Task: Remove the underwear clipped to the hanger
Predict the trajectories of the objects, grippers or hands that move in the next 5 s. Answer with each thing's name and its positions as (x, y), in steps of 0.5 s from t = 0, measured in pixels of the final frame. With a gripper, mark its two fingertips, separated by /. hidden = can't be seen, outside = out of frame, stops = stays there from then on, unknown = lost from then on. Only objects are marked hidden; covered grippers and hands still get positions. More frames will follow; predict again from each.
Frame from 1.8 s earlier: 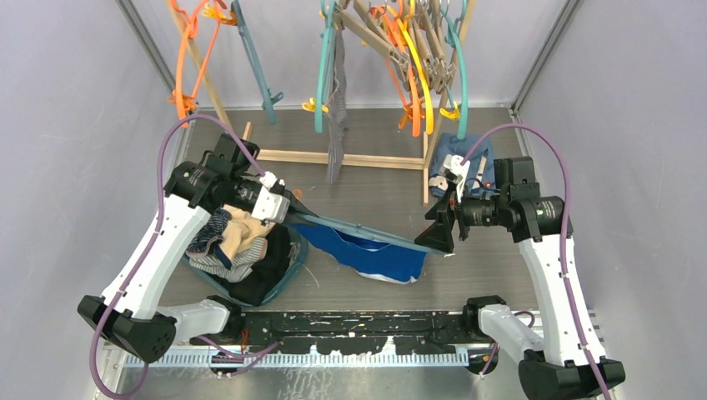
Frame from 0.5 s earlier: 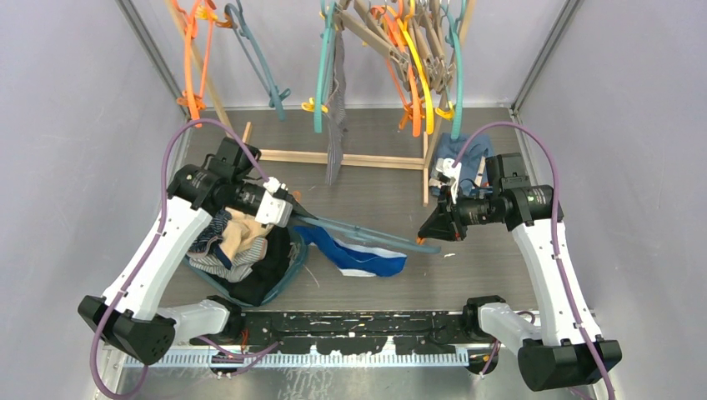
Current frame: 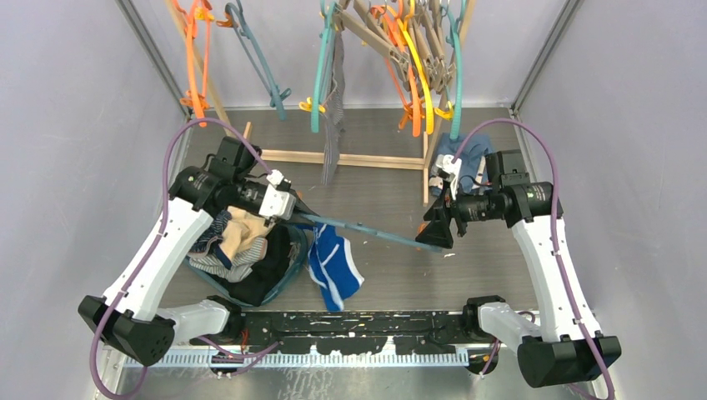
grey-blue hanger with orange clips: (369, 232) (360, 212) (369, 200) (372, 208) (385, 221) (393, 230) (387, 225) (378, 226) stops
robot's left gripper: (319, 219)/(318, 223) (324, 211)/(323, 215) (331, 203)/(331, 207) (334, 206)/(333, 209) (335, 201)/(333, 217) (318, 185)/(319, 212) (310, 203)/(315, 216) (318, 218)/(319, 222) (320, 228)/(318, 231) stops
robot's right gripper: (416, 239)/(423, 218) (420, 217)/(430, 189) (411, 220)/(416, 195) (404, 212)/(405, 207) (411, 218)/(412, 213) (414, 222)/(415, 217) (409, 213)/(410, 208) stops

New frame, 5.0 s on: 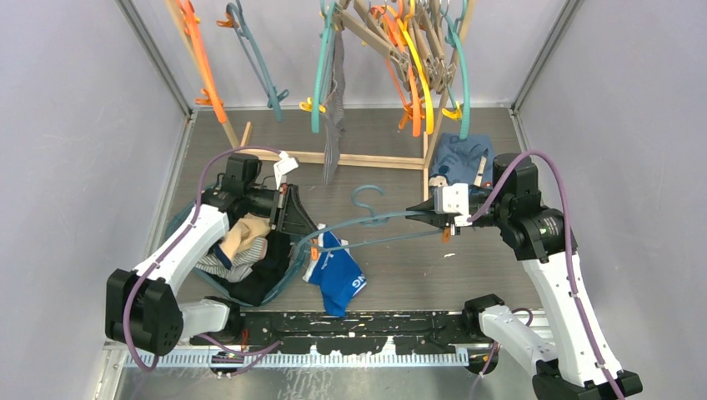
grey-blue hanger with orange clips: (378, 227) (377, 227) (377, 229) (375, 229) (373, 227) (369, 229) (365, 232) (344, 230) (277, 204) (251, 173) (262, 130)
robot's left gripper: (319, 233)/(318, 234) (320, 230)/(316, 237) (307, 200)/(310, 222) (322, 220)/(321, 240) (325, 232)/(325, 237) (323, 233)/(323, 236) (321, 234)/(321, 237) (306, 233)/(307, 236) (237, 218)/(239, 222) (219, 192)/(223, 195) (236, 146)/(240, 148)
robot's right gripper: (406, 214)/(406, 209) (407, 213)/(407, 208) (406, 220)/(406, 215) (400, 214)/(400, 210) (399, 216)/(399, 211) (398, 216)/(398, 212) (397, 219)/(397, 215) (399, 232)/(402, 194) (404, 220)/(413, 185) (406, 216)/(417, 181) (407, 213)/(419, 180)

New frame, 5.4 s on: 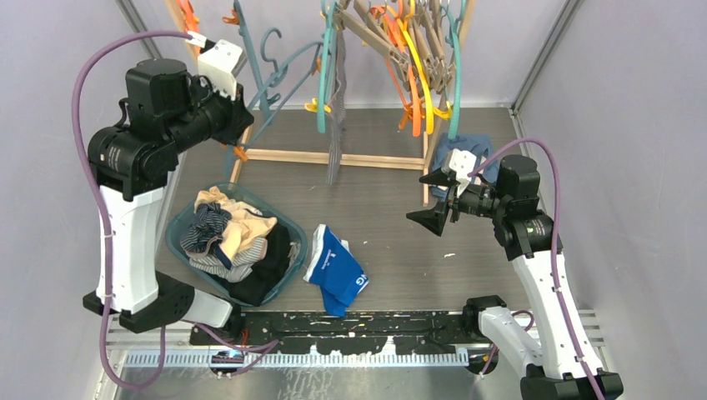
grey-blue hanger with orange clips: (276, 93) (278, 49) (283, 44) (289, 48) (291, 50) (289, 53) (289, 53) (289, 56) (292, 60) stops
orange hanger with clips: (203, 61) (203, 61) (203, 61) (203, 61) (201, 61) (199, 61) (197, 61) (194, 61) (192, 59) stops
robot's left gripper: (247, 114)/(252, 116) (255, 76)/(259, 77) (264, 64)/(269, 65) (278, 68)/(282, 69) (276, 66)/(280, 67) (260, 72)/(281, 78) (240, 116)/(278, 141) (289, 213)/(298, 248) (321, 250)/(315, 284) (339, 265)/(329, 293) (335, 273)/(332, 282)
robot's right gripper: (407, 213)/(420, 179) (408, 213)/(420, 179) (408, 213)/(420, 179) (408, 213)/(421, 180) (408, 214)/(421, 180) (408, 216)/(420, 182) (407, 224)/(419, 192) (408, 229)/(422, 200) stops

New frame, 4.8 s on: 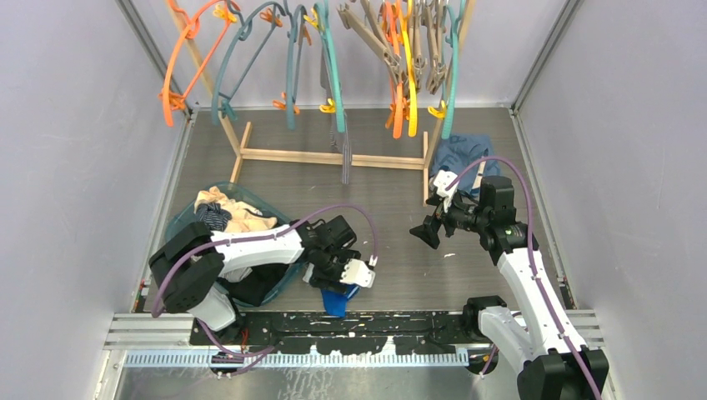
blue underwear with white trim: (338, 283) (337, 278) (315, 226) (243, 215) (232, 215) (234, 217) (234, 212) (231, 210) stops
grey-blue hanger with blue clips: (242, 56) (244, 58) (245, 60) (249, 61) (252, 61) (255, 61) stops
robot's left gripper: (337, 270)/(330, 289) (332, 271)/(331, 273) (314, 218)/(314, 220) (230, 196)/(231, 199) (224, 202)/(225, 205) (233, 217)/(236, 227) (221, 190)/(237, 221) (232, 171)/(258, 201) (270, 138)/(296, 170) (307, 94)/(339, 122) (330, 63)/(367, 84)

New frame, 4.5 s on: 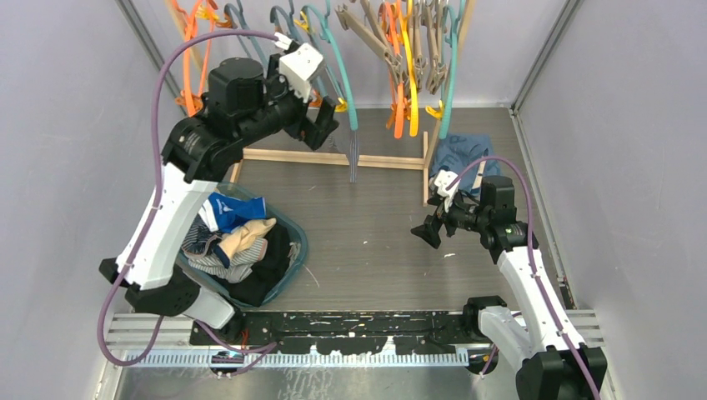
grey-blue hanger with orange clips: (304, 61) (306, 60) (301, 60) (288, 59) (278, 58) (282, 55) (291, 52) (298, 47) (300, 47) (297, 52) (294, 59)
grey-blue hanger with blue clips: (260, 60) (259, 60) (257, 60) (251, 59) (244, 58) (237, 55) stops
teal hanger with yellow clips: (338, 64) (343, 64) (338, 65) (323, 65) (319, 59) (312, 55) (309, 54) (314, 51) (317, 51) (312, 58) (317, 62)
grey striped underwear: (342, 106) (348, 106) (345, 106) (333, 105) (333, 104) (327, 102) (323, 101) (330, 110) (334, 118) (332, 117) (338, 110)
robot's left gripper: (308, 94)/(340, 122) (330, 63)/(367, 84) (328, 63)/(364, 82) (307, 59)/(338, 72) (305, 61)/(325, 68) (296, 56)/(301, 58) (290, 52)/(294, 53) (290, 49)/(295, 51) (286, 45)/(290, 47) (284, 56)/(296, 62) (288, 50)/(310, 59)

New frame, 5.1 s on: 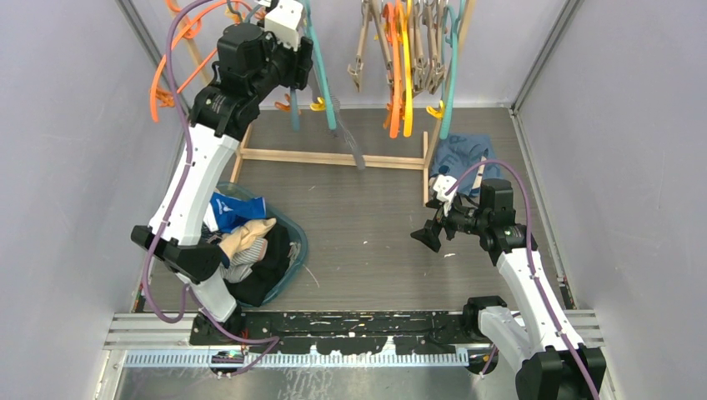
grey-blue hanger with orange clips: (293, 61) (282, 57) (278, 51) (290, 48) stops
grey-blue hanger with blue clips: (237, 55) (243, 55) (256, 50) (266, 48) stops
teal hanger with yellow clips: (318, 63) (306, 62) (303, 54) (310, 52) (306, 48) (308, 45) (307, 46) (308, 49) stops
grey striped underwear: (339, 108) (323, 107) (312, 102) (319, 107) stops
robot's left gripper: (288, 51)/(311, 60) (273, 51)/(285, 55) (245, 50)/(261, 55) (238, 38)/(264, 46) (273, 40)/(294, 49) (279, 47)/(298, 56) (286, 57)/(300, 65) (269, 48)/(287, 59) (272, 50)/(290, 61) (269, 48)/(289, 61) (285, 59)/(291, 63)

